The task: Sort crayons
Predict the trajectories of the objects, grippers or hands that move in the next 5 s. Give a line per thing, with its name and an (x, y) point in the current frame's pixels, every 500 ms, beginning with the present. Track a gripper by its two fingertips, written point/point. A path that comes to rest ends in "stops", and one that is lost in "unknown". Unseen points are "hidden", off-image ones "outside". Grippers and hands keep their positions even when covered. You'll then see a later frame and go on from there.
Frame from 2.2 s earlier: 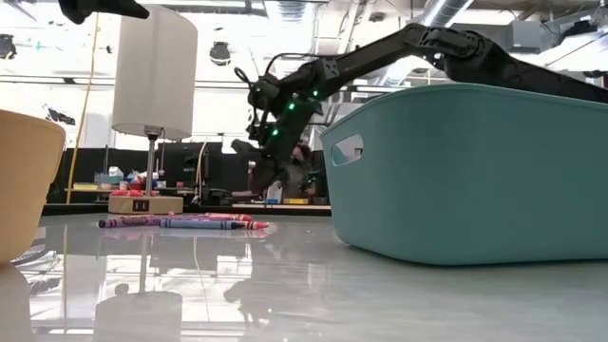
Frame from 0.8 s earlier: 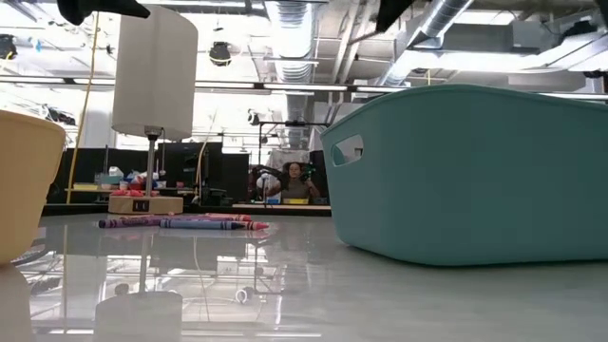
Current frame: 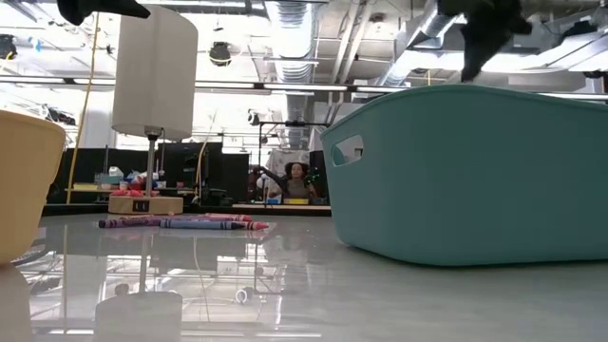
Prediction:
robot's right gripper: (468, 80)/(468, 80) (476, 154)/(476, 154) (475, 179)/(475, 179) (480, 208)/(478, 207) (481, 215)/(474, 212) (384, 115)/(383, 115) (291, 69)/(298, 71) (233, 135)/(245, 134) (213, 199)/(226, 195) (218, 215)/(232, 214) (225, 225)/(233, 225)

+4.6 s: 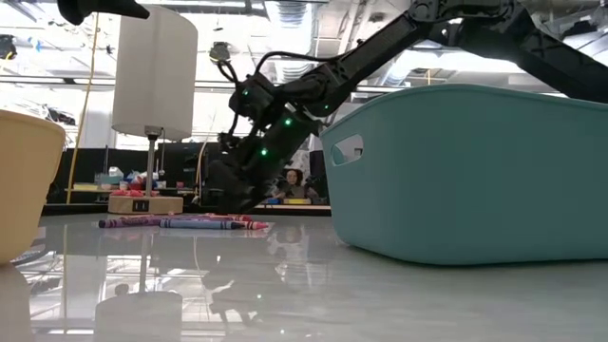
red crayon: (229, 218) (231, 218) (233, 213) (244, 169) (260, 102) (325, 83) (389, 65) hidden hidden hidden hidden
robot's right gripper: (217, 220)/(231, 218) (227, 226)/(231, 225) (228, 221)/(228, 221) (229, 166)/(229, 166) (256, 103)/(256, 103) (317, 76)/(317, 76) (384, 62)/(384, 62) (427, 89)/(427, 89) (444, 147)/(444, 147) (456, 197)/(456, 197) (454, 211)/(454, 211)

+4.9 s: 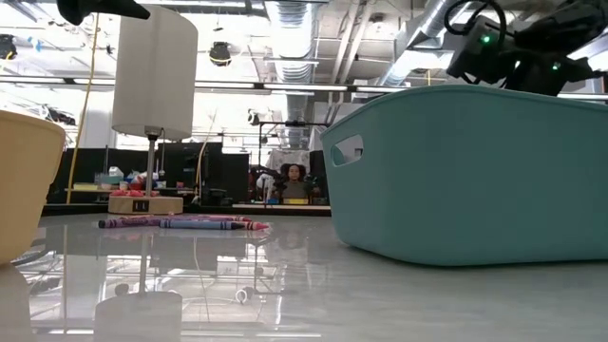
robot's right gripper: (454, 211)/(454, 211) (454, 212)/(454, 210) (379, 105)/(380, 106) (294, 75)/(299, 76) (211, 118)/(226, 119) (167, 158)/(186, 158) (173, 179)/(192, 178) (172, 179)/(191, 179) (168, 199)/(187, 198) (168, 205)/(187, 204) (183, 217)/(186, 217)

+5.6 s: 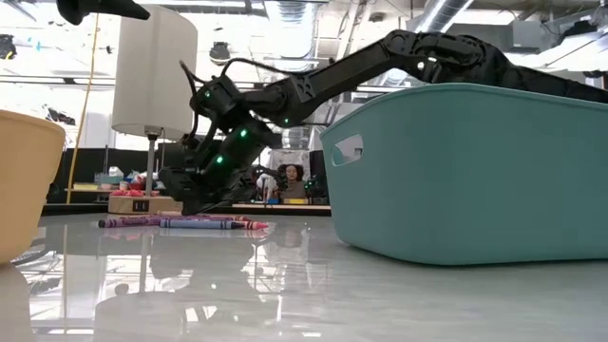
pink crayon: (177, 214) (190, 166) (225, 103) (279, 77) hidden hidden hidden hidden hidden hidden hidden
robot's right gripper: (186, 211)/(187, 211) (195, 162)/(195, 162) (236, 91)/(236, 91) (291, 73)/(291, 73) (381, 94)/(381, 94) (470, 154)/(470, 154) (475, 179)/(475, 179) (478, 208)/(477, 207) (457, 186)/(455, 183) (333, 55)/(335, 59) (247, 84)/(252, 85)

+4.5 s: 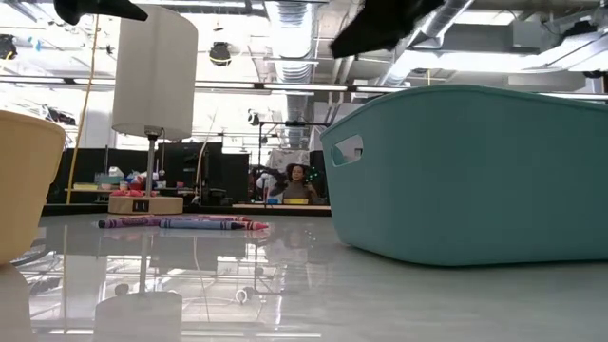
magenta crayon: (192, 219) (192, 219) (192, 219) (192, 219) (192, 219) (192, 219) (192, 219) (193, 219) (245, 159) (308, 83) (359, 23)
robot's right gripper: (333, 55)/(335, 59) (247, 84)/(252, 85) (198, 137)/(202, 135) (194, 173)/(193, 168) (199, 208)/(197, 202) (212, 219)/(209, 213) (220, 224)/(218, 219) (225, 237)/(225, 236) (220, 180)/(220, 180) (278, 75)/(278, 75) (402, 23)/(402, 23)

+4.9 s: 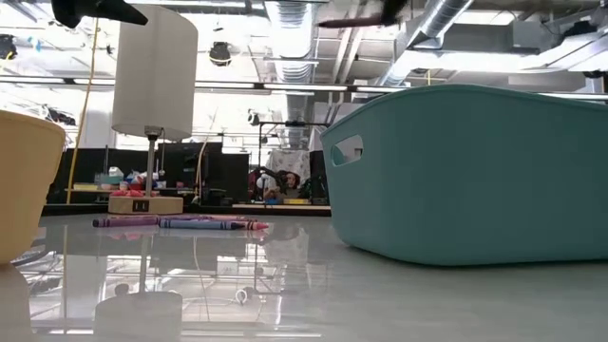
robot's right gripper: (377, 28)/(377, 28) (480, 60)/(480, 60) (480, 183)/(480, 183) (469, 201)/(466, 201) (475, 207)/(472, 206) (473, 209)/(470, 208) (475, 205)/(461, 204) (362, 76)/(353, 79) (272, 126)/(268, 123) (234, 194)/(229, 185) (228, 197)/(223, 191)

